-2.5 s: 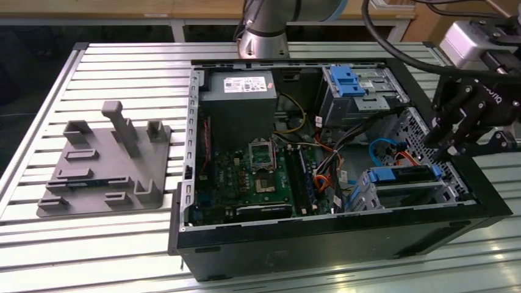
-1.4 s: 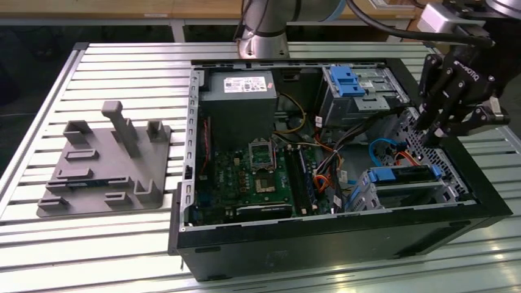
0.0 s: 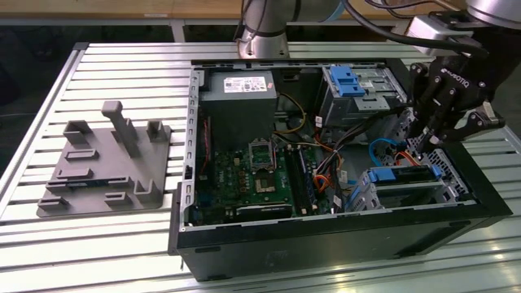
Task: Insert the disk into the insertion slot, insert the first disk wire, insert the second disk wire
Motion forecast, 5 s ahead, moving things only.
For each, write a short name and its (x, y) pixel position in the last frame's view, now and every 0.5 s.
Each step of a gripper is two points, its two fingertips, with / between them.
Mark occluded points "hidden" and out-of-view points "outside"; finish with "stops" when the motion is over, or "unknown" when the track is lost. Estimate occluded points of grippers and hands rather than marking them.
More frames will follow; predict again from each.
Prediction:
gripper: (410, 140)/(421, 153) (402, 140)/(413, 153) (399, 142)/(411, 154) (395, 141)/(406, 153) stops

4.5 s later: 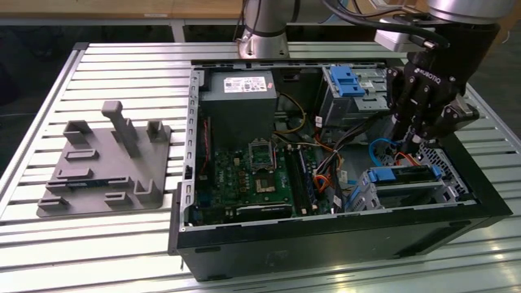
gripper: (394, 143)/(405, 154) (394, 143)/(405, 154) (395, 145)/(403, 153) (395, 145)/(403, 153) (395, 146)/(403, 153) (395, 146)/(402, 153) (397, 148)/(400, 152) (397, 149)/(400, 152) (397, 149)/(400, 152) (399, 149)/(402, 152) (403, 149)/(406, 151)

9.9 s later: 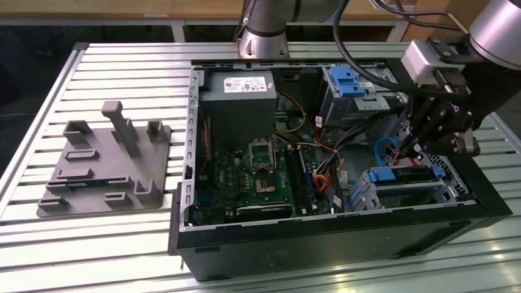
gripper: (404, 153)/(405, 157) (406, 158)/(407, 162) (407, 160)/(408, 163) (408, 160)/(409, 164) (408, 161)/(410, 165) (408, 162)/(410, 166) (409, 163)/(410, 167) stops

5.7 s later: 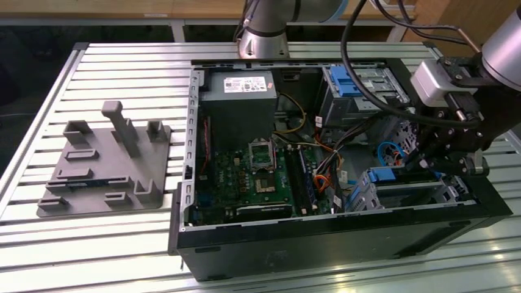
gripper: (410, 168)/(411, 171) (409, 169)/(411, 172) (408, 169)/(410, 173) (408, 170)/(409, 174) (407, 172)/(409, 176) (410, 165)/(414, 173) (416, 152)/(422, 164) (420, 143)/(426, 155) (420, 142)/(426, 154) (420, 142)/(426, 154) (423, 147)/(424, 149)

